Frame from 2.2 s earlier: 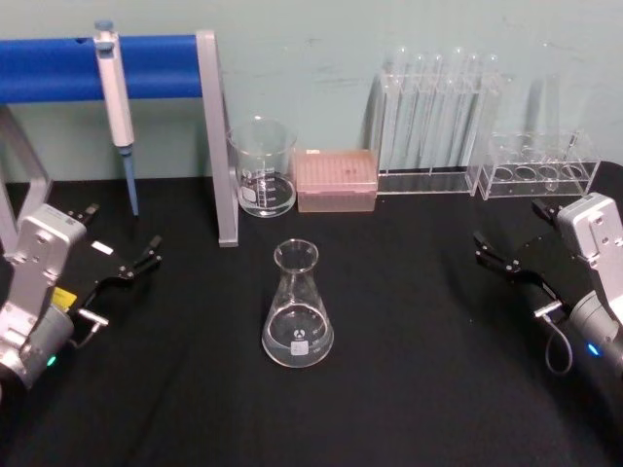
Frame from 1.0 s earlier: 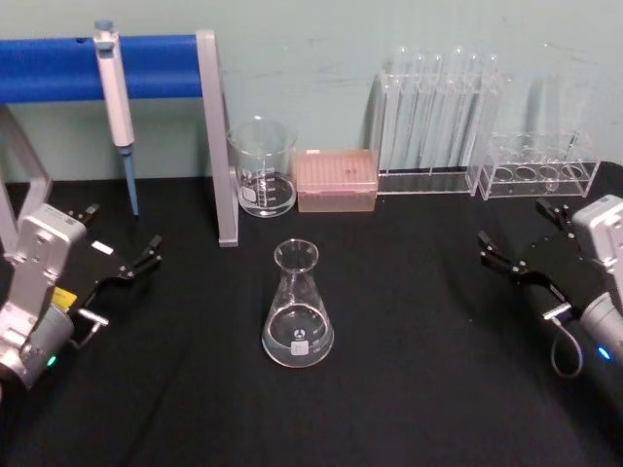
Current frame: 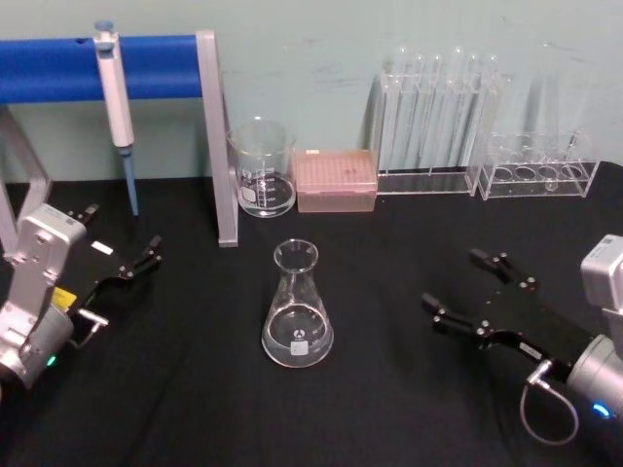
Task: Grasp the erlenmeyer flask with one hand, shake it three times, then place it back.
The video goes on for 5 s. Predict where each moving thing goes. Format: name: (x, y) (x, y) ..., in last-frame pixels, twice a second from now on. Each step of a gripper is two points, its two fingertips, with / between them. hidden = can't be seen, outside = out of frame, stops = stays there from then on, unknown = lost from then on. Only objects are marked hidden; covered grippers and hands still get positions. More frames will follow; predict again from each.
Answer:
glass erlenmeyer flask: (297, 307) (297, 307) (297, 307) (297, 307) (297, 307) (297, 307) (297, 307) (297, 307) (297, 307) (298, 306) (306, 285)
robot's right gripper: (432, 299)/(478, 256) (375, 311)/(413, 262) (328, 310)/(360, 258) (300, 299)/(329, 248) (285, 292)/(313, 242) (276, 290)/(304, 241) (276, 290)/(304, 241) (276, 290)/(304, 241) (278, 286)/(302, 245) (283, 276)/(296, 254) (283, 276)/(296, 254)

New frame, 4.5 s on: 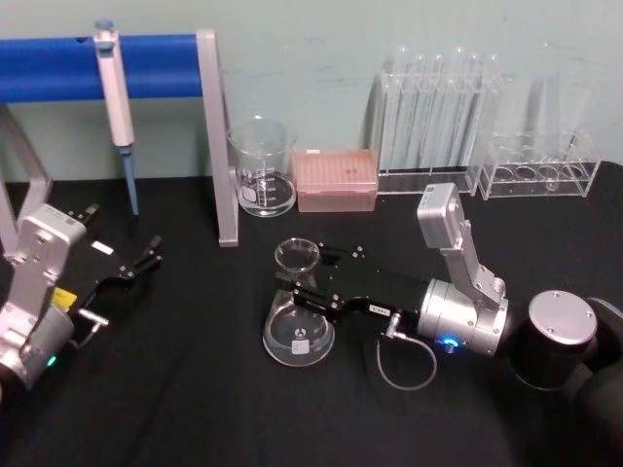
glass erlenmeyer flask: (298, 306) (306, 285) (313, 263) (326, 240) (358, 215) (374, 216) (370, 221) (321, 240) (277, 259) (271, 260) (322, 235)
robot's right gripper: (283, 276)/(296, 254) (283, 276)/(296, 254) (290, 254)/(305, 232) (317, 203)/(335, 182) (354, 177)/(376, 158) (373, 178)/(395, 161) (369, 183)/(391, 166) (312, 202)/(332, 182) (259, 226)/(276, 203) (250, 230)/(268, 205) (305, 197)/(324, 176)

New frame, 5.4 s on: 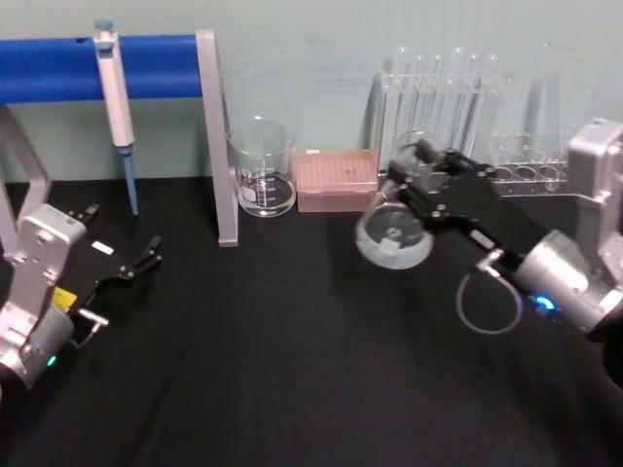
glass erlenmeyer flask: (402, 204) (442, 200) (424, 203) (344, 224) (281, 247) (293, 242) (340, 219) (430, 205) (454, 202) (407, 209) (344, 224)
robot's right gripper: (398, 167)/(422, 150) (458, 160)/(484, 146) (431, 164)/(455, 149) (338, 185)/(359, 165) (262, 215)/(280, 191) (255, 217)/(273, 192) (319, 186)/(340, 165) (436, 164)/(461, 149) (461, 162)/(486, 148) (409, 168)/(431, 152) (328, 190)/(347, 170)

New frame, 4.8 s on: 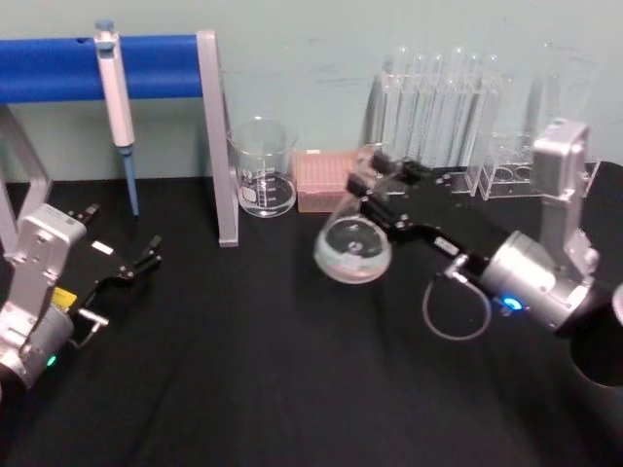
glass erlenmeyer flask: (360, 218) (319, 233) (317, 233) (317, 234) (316, 246) (317, 262) (317, 278) (317, 291) (317, 299) (317, 303) (317, 304)
robot's right gripper: (355, 180)/(376, 162) (313, 195)/(332, 175) (310, 196)/(329, 176) (310, 197)/(329, 177) (308, 208)/(326, 187) (306, 226)/(323, 206) (306, 244)/(323, 225) (303, 258)/(319, 238) (303, 266)/(319, 246) (303, 271)/(318, 251) (304, 273)/(319, 253)

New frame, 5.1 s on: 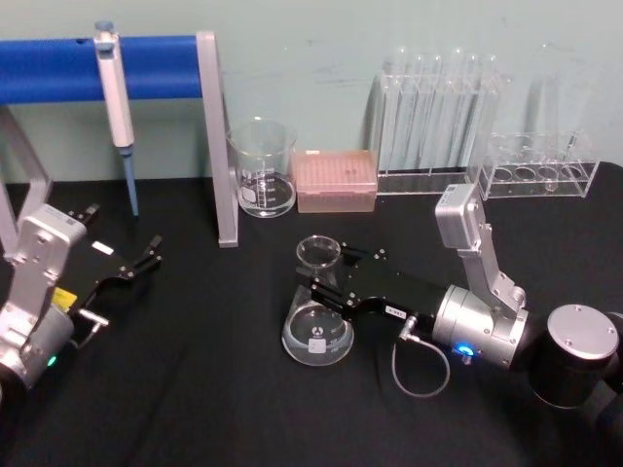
robot's right gripper: (304, 273)/(319, 253) (304, 274)/(319, 254) (304, 274)/(319, 254) (297, 286)/(325, 249) (296, 288)/(329, 244) (296, 290)/(329, 245) (324, 306)/(357, 261) (386, 296)/(424, 254) (427, 246)/(475, 216) (430, 240)/(479, 217) (425, 246)/(472, 223)

